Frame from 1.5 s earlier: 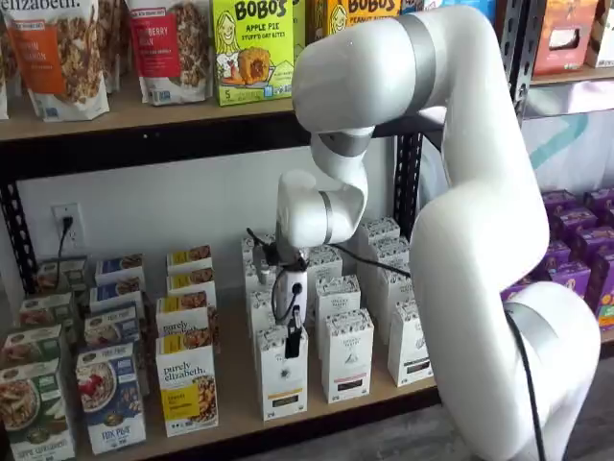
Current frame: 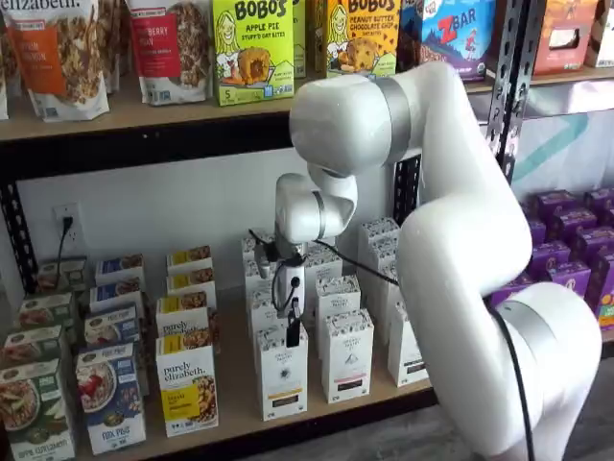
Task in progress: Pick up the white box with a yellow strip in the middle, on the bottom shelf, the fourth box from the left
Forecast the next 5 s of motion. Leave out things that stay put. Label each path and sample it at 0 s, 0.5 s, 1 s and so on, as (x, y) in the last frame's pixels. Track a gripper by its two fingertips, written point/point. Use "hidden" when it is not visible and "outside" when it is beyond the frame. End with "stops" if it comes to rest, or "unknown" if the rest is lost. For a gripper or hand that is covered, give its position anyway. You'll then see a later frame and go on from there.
white box with yellow strip: (283, 373) (283, 373) (283, 373) (283, 373) (283, 373) (283, 373) (283, 375) (285, 376) (288, 379) (294, 381) (307, 373)
gripper: (292, 342)/(284, 316) (290, 349)/(281, 324) (289, 355)/(281, 329) (287, 358)/(279, 334) (286, 358)/(280, 338) (286, 360)/(280, 340) (285, 359)/(280, 343) (288, 360)/(283, 343) (291, 362)/(285, 344) (296, 364)/(290, 345) (312, 354)/(305, 334)

